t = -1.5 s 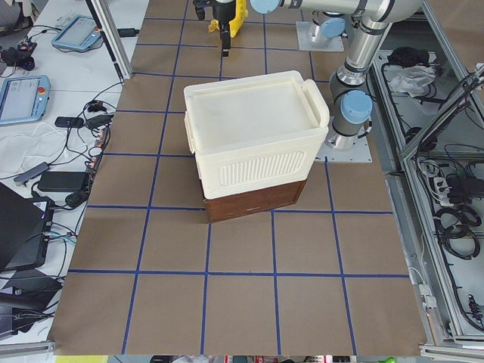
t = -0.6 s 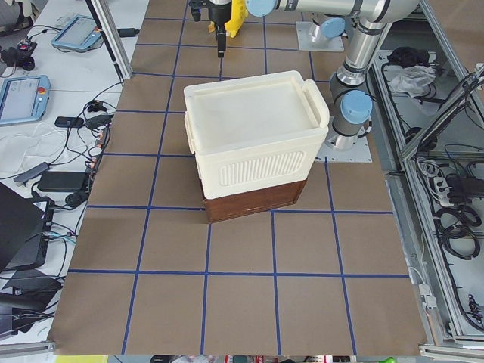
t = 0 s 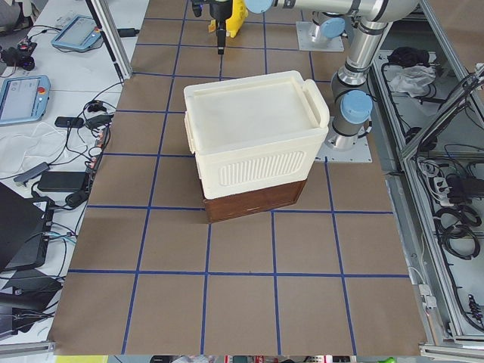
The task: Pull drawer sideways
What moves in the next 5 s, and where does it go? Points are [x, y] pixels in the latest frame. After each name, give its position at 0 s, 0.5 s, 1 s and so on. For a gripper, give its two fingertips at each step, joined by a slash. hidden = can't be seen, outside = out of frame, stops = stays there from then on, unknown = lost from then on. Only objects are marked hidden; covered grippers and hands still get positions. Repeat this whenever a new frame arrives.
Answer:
black robot gripper: [221, 54]/[222, 47] [222, 71]/[223, 64] [224, 89]/[224, 80] [225, 102]/[225, 93] [226, 112]/[226, 103] [228, 121]/[227, 112] [228, 127]/[227, 118] [228, 131]/[227, 122] stops

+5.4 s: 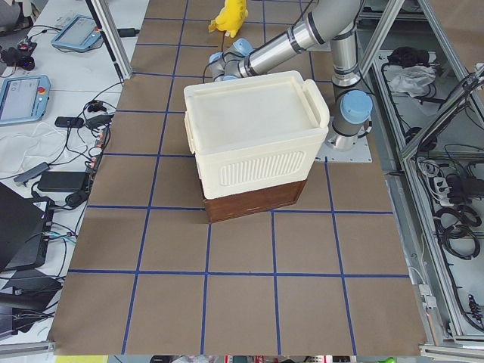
black robot gripper: [227, 130]/[226, 126] [227, 129]/[226, 126] [227, 129]/[226, 127] [227, 129]/[226, 127] [227, 129]/[226, 127] [227, 128]/[226, 127] [226, 128]/[225, 126] [226, 127]/[225, 125] [225, 125]/[224, 123] [224, 123]/[223, 121] [223, 120]/[222, 119]

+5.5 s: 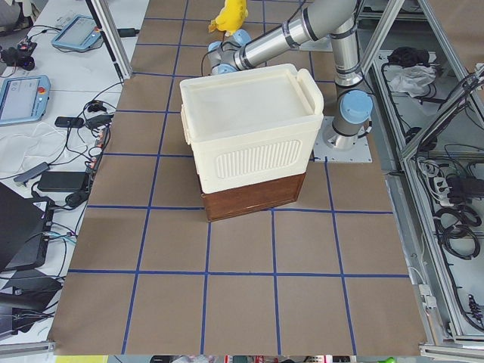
black robot gripper: [222, 118]/[222, 116] [221, 115]/[221, 113] [221, 111]/[220, 110] [220, 109]/[219, 108] [220, 109]/[219, 106] [219, 108]/[219, 105] [219, 108]/[219, 103] [219, 109]/[219, 101] [221, 104]/[220, 95] [222, 90]/[221, 81] [221, 69]/[221, 60]

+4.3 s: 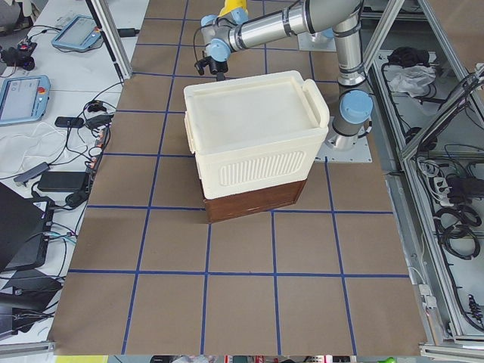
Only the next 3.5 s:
black robot gripper: [222, 99]/[222, 90] [221, 78]/[221, 69] [221, 57]/[221, 49] [221, 47]/[222, 39] [224, 48]/[225, 40] stops

